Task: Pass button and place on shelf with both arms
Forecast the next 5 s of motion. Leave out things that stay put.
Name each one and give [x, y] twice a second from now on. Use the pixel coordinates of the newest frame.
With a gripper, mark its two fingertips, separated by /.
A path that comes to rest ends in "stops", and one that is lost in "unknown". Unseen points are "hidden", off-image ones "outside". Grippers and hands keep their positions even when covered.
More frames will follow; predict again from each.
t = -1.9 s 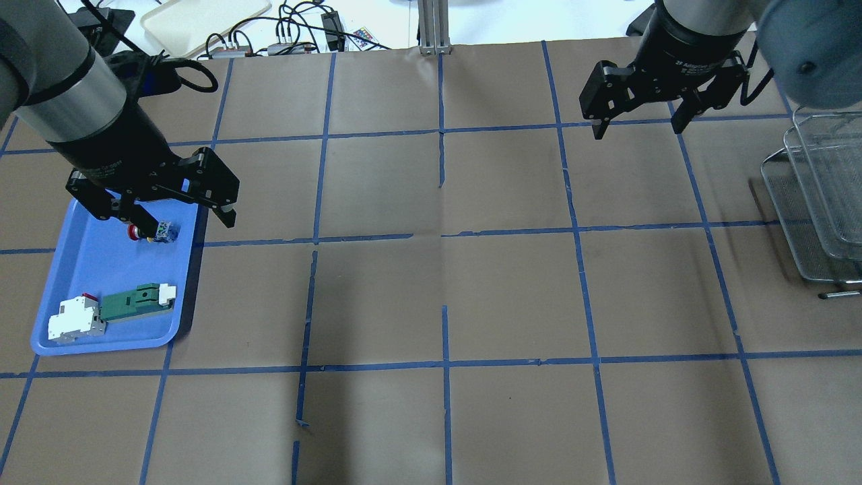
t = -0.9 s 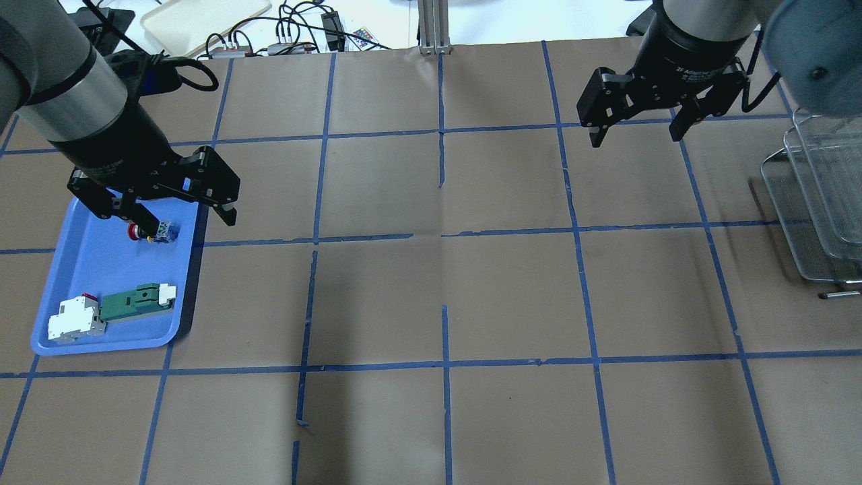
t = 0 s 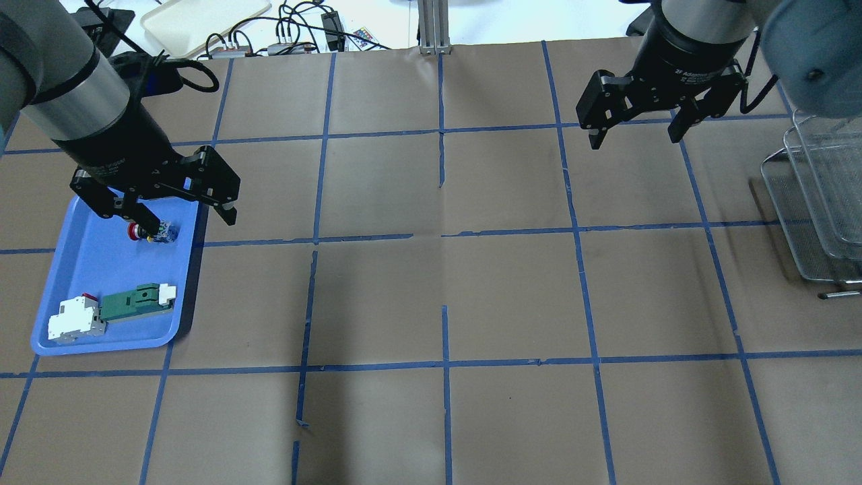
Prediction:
robot's left gripper: [160, 230]/[230, 220] [87, 214]/[154, 192] [9, 209]/[67, 172] [18, 221]/[57, 176] [78, 226]/[100, 182] [119, 230]/[132, 188] [128, 241]/[140, 200] [126, 251]/[137, 210] [131, 256]/[142, 216] [135, 252]/[143, 222] [132, 241]/[137, 223]

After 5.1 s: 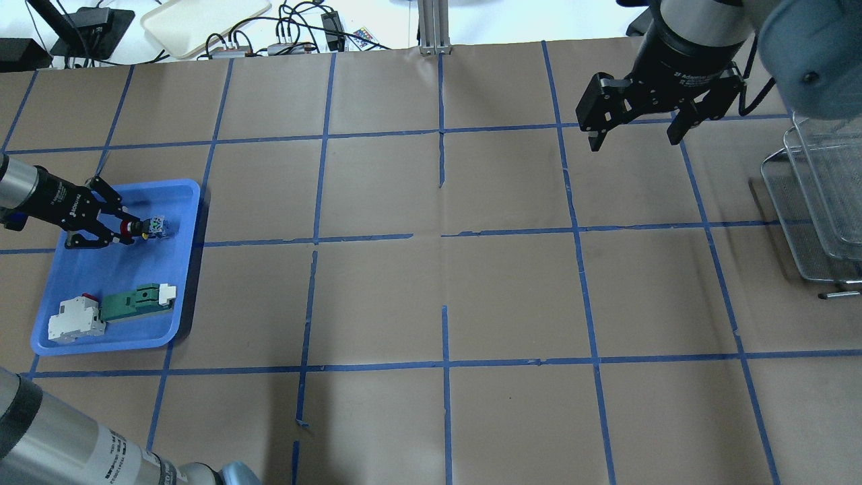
red-capped push button: [143, 229] [189, 170] [273, 143] [378, 134] [450, 132] [486, 138] [506, 141] stops
robot's left gripper: [130, 237]/[136, 219] [161, 191]/[168, 171] [265, 147]/[269, 126] [373, 149]/[374, 128] [444, 156]/[442, 135] [472, 161]/[470, 139] [483, 166]/[480, 143] stops
robot's right gripper: [596, 145]/[669, 138] [596, 145]/[669, 138] [596, 147]/[667, 137] [586, 154]/[646, 129] [594, 163]/[626, 118] [596, 178]/[586, 122] [574, 173]/[553, 118] [547, 168]/[538, 114] [537, 178]/[530, 125] [529, 170]/[523, 117] [516, 171]/[513, 120]

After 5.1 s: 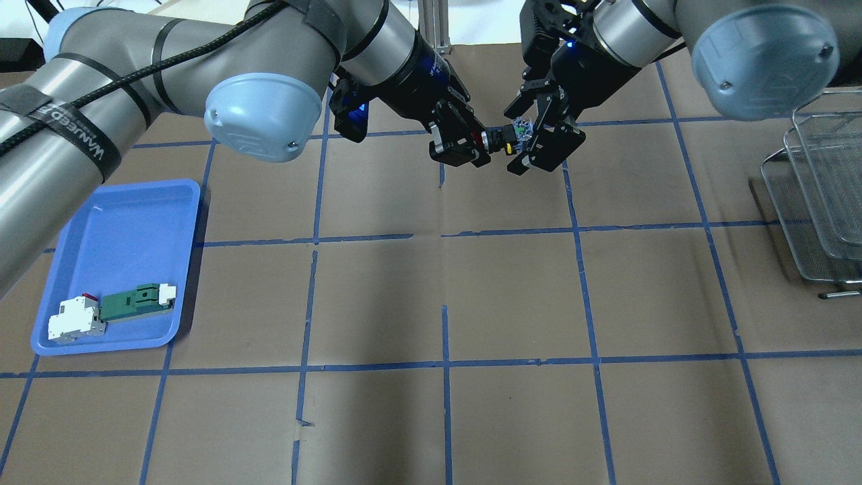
red-capped push button: [506, 137] [506, 137] [510, 135] [555, 128] [599, 120] [714, 124] [829, 138] [860, 157] hidden hidden hidden
robot's left gripper: [485, 163]/[482, 140] [485, 163]/[483, 139] [486, 161]/[483, 138] [484, 165]/[480, 123] [466, 167]/[462, 113] [330, 146]/[345, 92] [225, 153]/[270, 109] [154, 164]/[223, 138] [144, 186]/[217, 165] [149, 201]/[221, 196] [148, 202]/[219, 200]
robot's right gripper: [513, 171]/[509, 120] [505, 165]/[503, 128] [504, 158]/[503, 132] [508, 158]/[506, 132] [571, 146]/[570, 122] [718, 134]/[716, 110] [859, 149]/[853, 125] outside outside outside [813, 141]/[821, 91]

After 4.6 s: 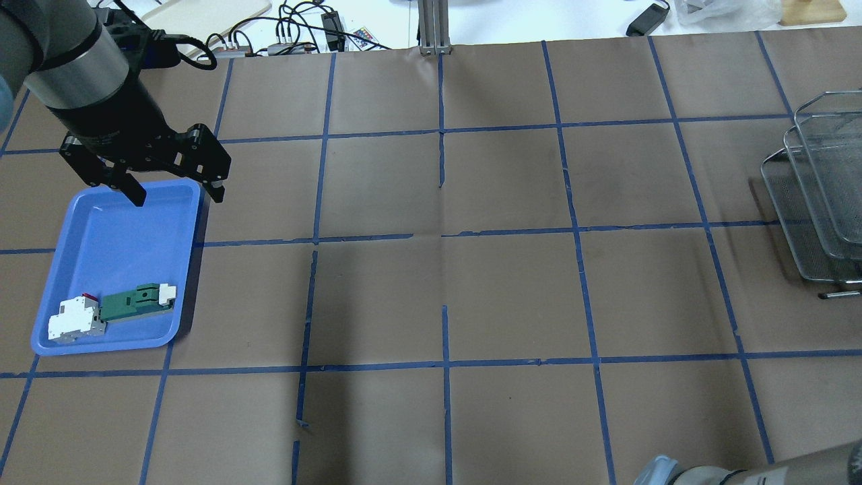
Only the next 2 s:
robot's right gripper: outside [783, 136]/[796, 87] [616, 141]/[658, 98] [584, 145]/[647, 120] [606, 140]/[682, 134]

